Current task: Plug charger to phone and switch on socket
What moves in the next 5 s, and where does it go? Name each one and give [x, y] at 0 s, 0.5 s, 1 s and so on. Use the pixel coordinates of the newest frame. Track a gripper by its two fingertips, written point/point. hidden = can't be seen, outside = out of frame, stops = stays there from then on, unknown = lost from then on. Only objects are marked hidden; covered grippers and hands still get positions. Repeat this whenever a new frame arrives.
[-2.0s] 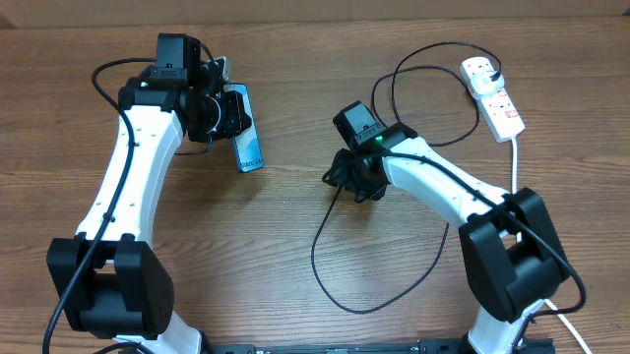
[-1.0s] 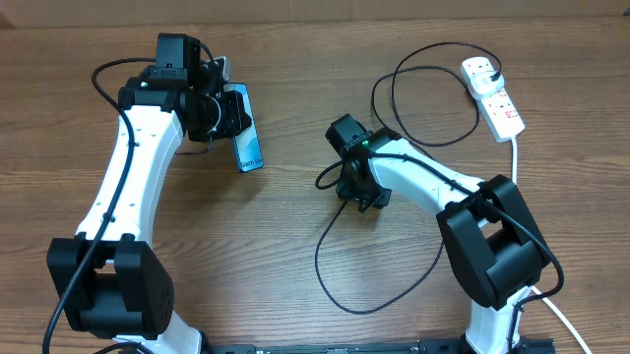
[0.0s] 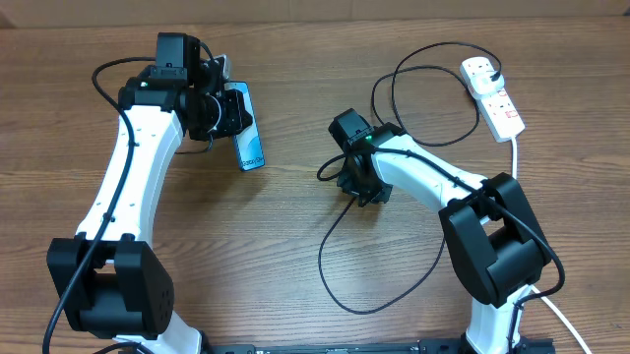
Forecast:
blue-screen smartphone: [245, 126] [245, 126] [245, 126] [245, 126] [254, 120] [267, 99] [266, 81] [269, 85] [275, 88] [281, 91] [285, 93]
black charger cable plug: [357, 193] [358, 192] [359, 191] [359, 191] [358, 191] [343, 183] [313, 175] [297, 178] [293, 171] [292, 167] [294, 163]
robot's left gripper: [247, 122]/[247, 122] [247, 122]/[247, 122] [247, 122]/[247, 121] [247, 122]/[247, 121] [247, 121]/[247, 121] [289, 93]/[289, 93] [260, 70]/[260, 70] [280, 78]/[280, 78] [287, 81]/[287, 81] stops
robot's right gripper: [357, 189]/[368, 193] [358, 190]/[367, 193] [363, 189]/[368, 191] [363, 189]/[367, 191] [364, 190]/[364, 190] [347, 190]/[347, 190] [311, 189]/[311, 189] [297, 185]/[297, 185] [295, 179]/[295, 179] [293, 175]/[293, 175] [298, 168]/[298, 168]

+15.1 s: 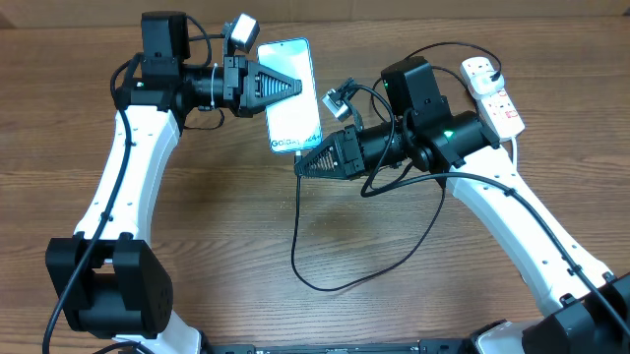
robot's right gripper: [299, 171]/[300, 171] [299, 172]/[299, 172] [299, 171]/[299, 171] [299, 171]/[299, 171] [299, 170]/[299, 170] [299, 170]/[299, 170] [299, 171]/[299, 171] [304, 167]/[304, 167] [303, 163]/[303, 163] [303, 162]/[303, 162] [302, 153]/[311, 154]

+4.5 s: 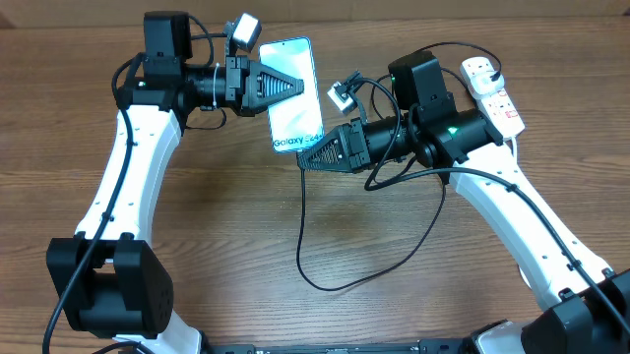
blue-screen smartphone: [291, 95] [286, 94] [284, 95] [291, 111] [300, 133] [301, 137] [302, 142] [300, 145] [295, 147] stops
black charger cable plug: [301, 157] [298, 156] [296, 156] [302, 160] [310, 174] [311, 177] [311, 181] [309, 183] [304, 184] stops
robot's left gripper: [303, 89]/[303, 89] [301, 89]/[301, 89] [292, 86]/[292, 86] [299, 107]/[299, 106] [309, 131]/[309, 131] [306, 135]/[306, 135] [302, 140]/[306, 136] [296, 146]/[307, 137] [277, 147]/[300, 133] [259, 150]/[285, 137] [216, 94]/[262, 80]
robot's right gripper: [303, 162]/[303, 162] [302, 153]/[311, 154] [299, 151]/[319, 154] [330, 144]/[360, 154] [334, 147]/[366, 156] [334, 147]/[367, 155] [334, 149]/[367, 157] [337, 152]/[371, 161] [337, 153]/[371, 162] [341, 157]/[377, 166] [398, 139]/[443, 153]

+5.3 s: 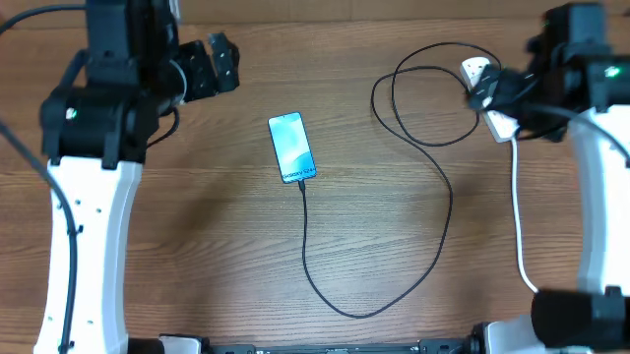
robot's left gripper: [174, 74]/[231, 59] [176, 105]/[232, 89] stops
robot's right gripper: [481, 96]/[534, 117] [532, 68]/[579, 90] [532, 52]/[576, 61] [509, 61]/[554, 67] [491, 79]/[533, 78] [523, 78]/[569, 83] [516, 84]/[559, 93] [510, 89]/[552, 99] [508, 90]/[550, 101] stops

